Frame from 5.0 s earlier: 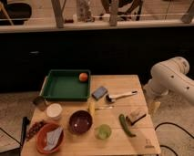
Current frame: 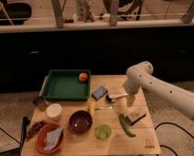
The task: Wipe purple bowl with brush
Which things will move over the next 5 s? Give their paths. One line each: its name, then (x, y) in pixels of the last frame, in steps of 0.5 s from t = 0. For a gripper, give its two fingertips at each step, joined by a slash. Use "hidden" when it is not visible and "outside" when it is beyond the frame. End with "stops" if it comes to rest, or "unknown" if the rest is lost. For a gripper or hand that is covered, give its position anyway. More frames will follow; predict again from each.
robot's right gripper: (129, 105)/(124, 87) (129, 104)/(123, 87) (128, 104)/(123, 87) (128, 105)/(123, 88) (128, 105)/(123, 89) (128, 106)/(123, 89) (128, 106)/(124, 90) (129, 106)/(124, 90) stops

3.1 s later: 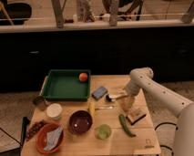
robot's right gripper: (128, 106)/(124, 90) (129, 106)/(124, 90) (129, 106)/(125, 90) (129, 106)/(125, 90) (130, 106)/(125, 91) (130, 106)/(125, 91) (131, 106)/(126, 91) (131, 106)/(126, 90) (131, 106)/(126, 90) (129, 104)/(123, 90) (126, 99)/(124, 95)

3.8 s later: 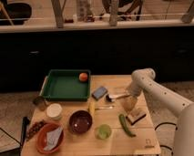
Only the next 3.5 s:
robot's right gripper: (131, 106)/(126, 90) (130, 105)/(124, 89) (127, 102)/(124, 93) (126, 98)/(126, 97) stops

